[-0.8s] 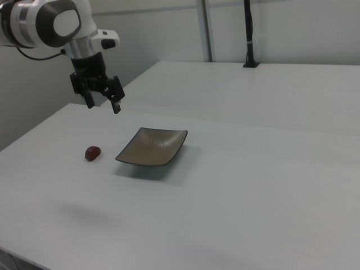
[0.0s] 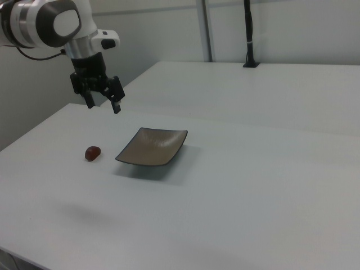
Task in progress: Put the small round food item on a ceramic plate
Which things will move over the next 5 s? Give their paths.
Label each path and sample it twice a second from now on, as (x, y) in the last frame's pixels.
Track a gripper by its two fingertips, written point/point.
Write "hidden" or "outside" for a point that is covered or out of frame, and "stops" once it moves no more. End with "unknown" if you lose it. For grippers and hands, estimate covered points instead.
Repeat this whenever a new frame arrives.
small reddish-brown food item: (93, 154) (93, 154) (93, 154) (93, 154) (93, 154) (93, 154) (93, 154) (93, 154) (93, 149) (94, 144) (94, 139)
gripper: (117, 112)/(93, 107) (114, 116)/(90, 112) (97, 109)/(75, 105) (87, 112)/(68, 106) (86, 128)/(69, 122) (93, 142)/(77, 137) (98, 149)/(82, 143) (101, 153)/(85, 148) (100, 157)/(89, 153) (97, 156)/(94, 155) (96, 143)/(94, 142)

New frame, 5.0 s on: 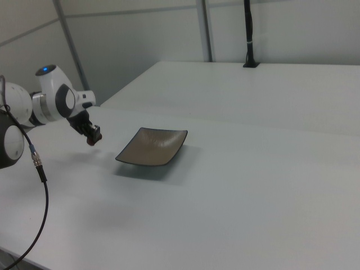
small reddish-brown food item: (94, 139) (97, 120) (103, 105) (124, 117) (141, 129) (149, 144) (152, 148) (154, 148) stops
gripper: (96, 142)/(94, 141) (97, 117)/(95, 116) (105, 106)/(102, 106) (132, 119)/(128, 119) (147, 132)/(144, 132) (154, 146)/(151, 146) (157, 151)/(146, 151) (163, 148)/(141, 148) (160, 132)/(136, 132) (138, 109)/(112, 107) (120, 111)/(94, 106)

